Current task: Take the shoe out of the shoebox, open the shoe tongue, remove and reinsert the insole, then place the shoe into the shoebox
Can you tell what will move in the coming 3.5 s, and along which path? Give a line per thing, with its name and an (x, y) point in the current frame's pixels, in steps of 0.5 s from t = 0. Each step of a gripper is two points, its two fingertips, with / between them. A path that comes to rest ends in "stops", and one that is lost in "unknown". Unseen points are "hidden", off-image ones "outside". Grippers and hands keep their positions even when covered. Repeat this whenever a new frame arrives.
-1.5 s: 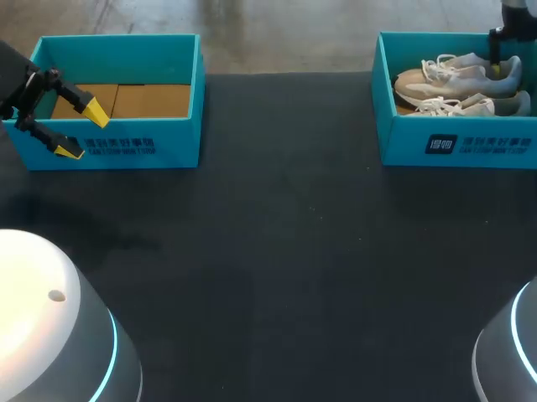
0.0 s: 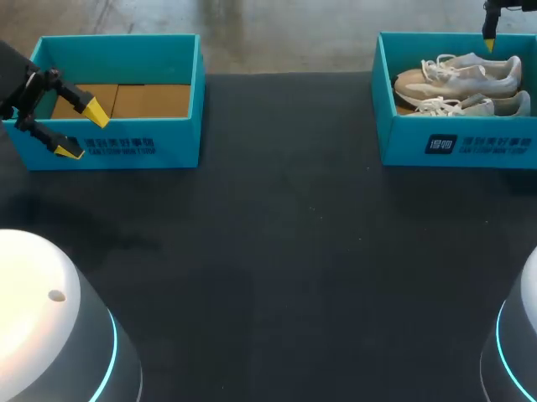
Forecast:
robot's left gripper: (104, 125)/(82, 153) (104, 125)/(82, 153) (104, 125)/(82, 153) (106, 114)/(80, 146) (98, 98)/(63, 140) (84, 104)/(52, 148) (72, 98)/(44, 139) (81, 93)/(65, 131)
robot's right gripper: (493, 48)/outside (488, 67)/(533, 65) (483, 83)/(529, 82) stops

